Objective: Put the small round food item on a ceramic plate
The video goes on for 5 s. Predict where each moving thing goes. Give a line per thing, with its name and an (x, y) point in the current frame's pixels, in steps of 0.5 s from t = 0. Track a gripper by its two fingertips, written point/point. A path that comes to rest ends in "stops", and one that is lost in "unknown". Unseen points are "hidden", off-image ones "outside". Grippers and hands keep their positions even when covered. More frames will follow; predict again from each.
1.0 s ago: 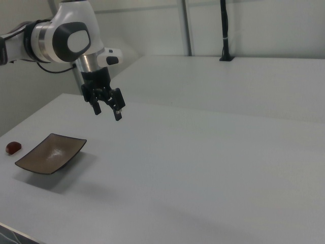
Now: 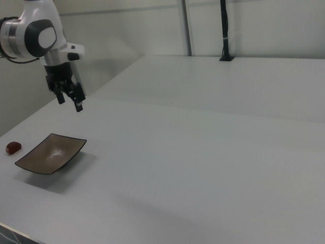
small round reddish-brown food item: (13, 148) (13, 148) (13, 148) (13, 148) (13, 148) (13, 148) (10, 140) (16, 135) (34, 135) (49, 135) (47, 144)
gripper: (80, 111)/(64, 104) (56, 116)/(41, 106) (35, 122)/(21, 111) (24, 128)/(10, 118) (16, 145)/(2, 136) (20, 155)/(10, 149) (15, 148)/(13, 147) (15, 134)/(14, 133) (37, 128)/(35, 127) (54, 141)/(52, 140) (60, 149)/(47, 146)

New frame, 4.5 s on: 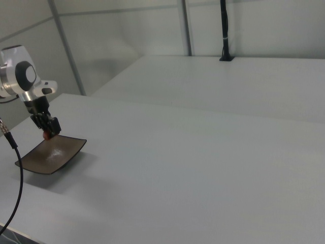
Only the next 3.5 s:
small round reddish-brown food item: (49, 134) (47, 143) (45, 152) (43, 161) stops
gripper: (54, 138)/(51, 137) (59, 150)/(48, 147) (59, 144)/(45, 140) (56, 139)/(39, 140) (92, 137)/(74, 137) (129, 133)/(110, 126) stops

